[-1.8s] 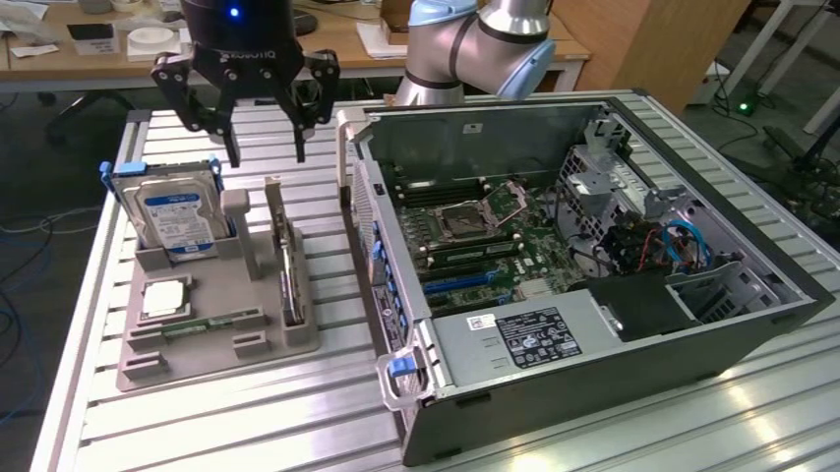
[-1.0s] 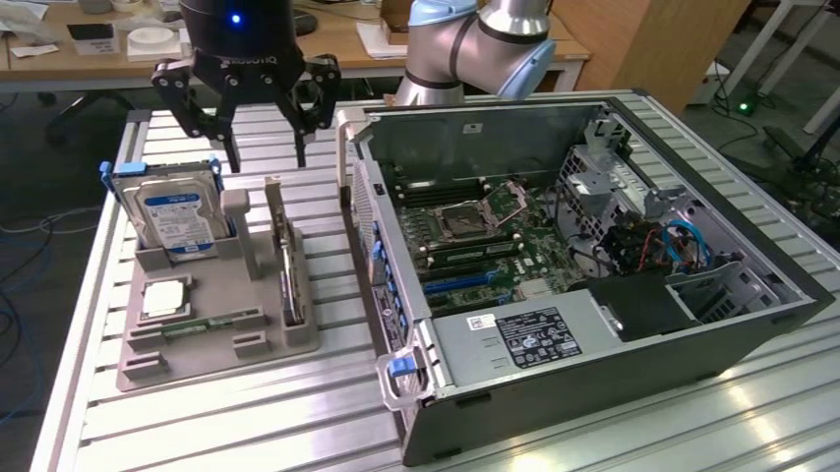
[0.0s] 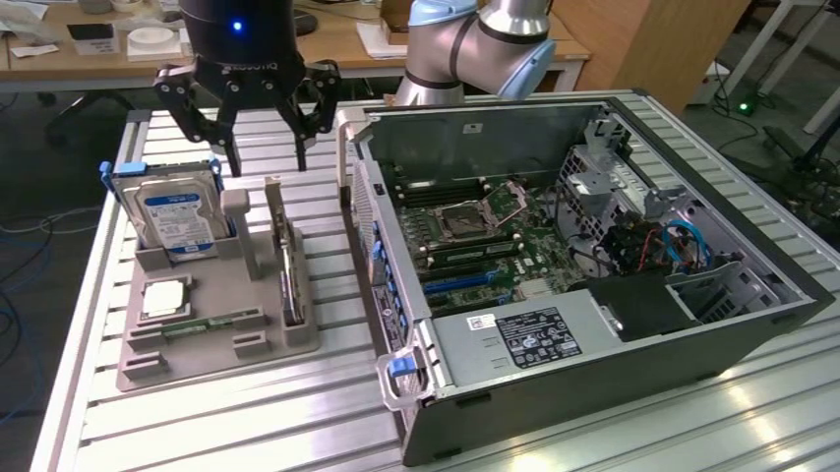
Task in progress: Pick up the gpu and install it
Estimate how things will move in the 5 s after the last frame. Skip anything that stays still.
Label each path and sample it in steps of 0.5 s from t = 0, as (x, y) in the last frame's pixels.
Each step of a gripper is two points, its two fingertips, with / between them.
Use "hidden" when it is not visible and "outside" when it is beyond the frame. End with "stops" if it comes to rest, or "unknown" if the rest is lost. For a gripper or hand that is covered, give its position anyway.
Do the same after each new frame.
gripper: (299, 167)/(240, 172) (299, 168)/(240, 173) (299, 171)/(241, 176) (300, 176)/(242, 181) (301, 181)/(243, 186) (302, 186)/(244, 191) (303, 190)/(246, 196) (303, 194)/(247, 200) stops

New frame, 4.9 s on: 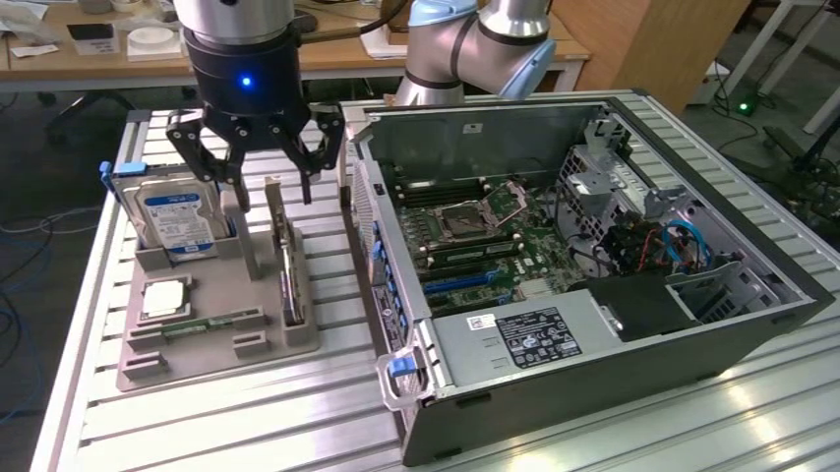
gripper: (304, 200)/(247, 205) (304, 201)/(247, 207) (305, 203)/(248, 209) (305, 205)/(248, 211) (305, 207)/(249, 213) (305, 209)/(249, 215) (306, 213)/(250, 220) (306, 218)/(251, 224) (307, 222)/(253, 229) (307, 226)/(253, 232) (308, 229)/(254, 236)

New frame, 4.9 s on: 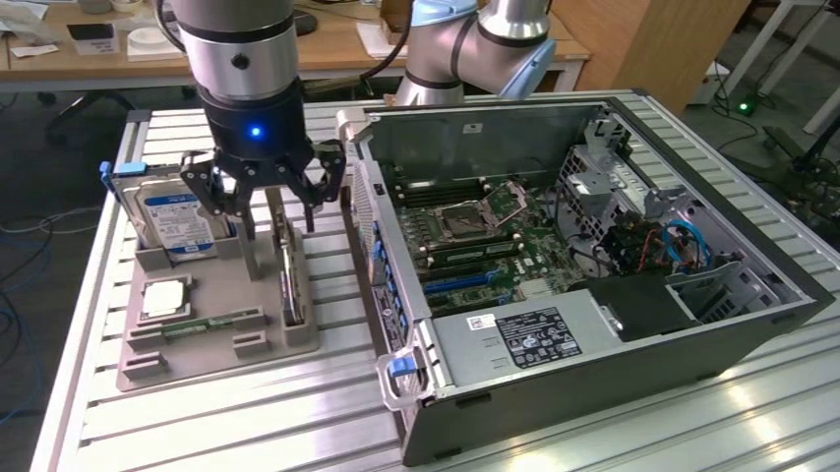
gripper: (307, 229)/(254, 235) (308, 231)/(255, 238) (308, 234)/(255, 240) (308, 236)/(256, 242) (309, 240)/(257, 246) (309, 246)/(258, 252) (310, 249)/(259, 256) stops

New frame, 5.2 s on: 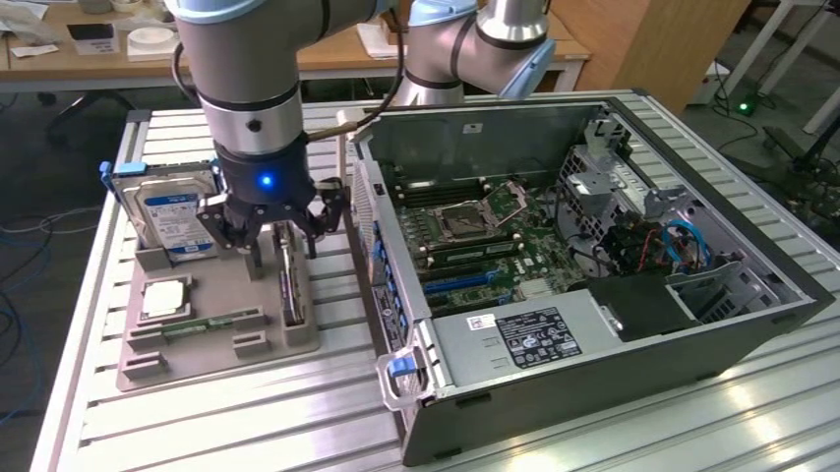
gripper: (310, 255)/(261, 262) (310, 258)/(261, 265) (310, 261)/(262, 269) (310, 265)/(263, 273) (309, 267)/(261, 275) (308, 266)/(261, 274) (308, 270)/(262, 278) (309, 274)/(263, 282) stops

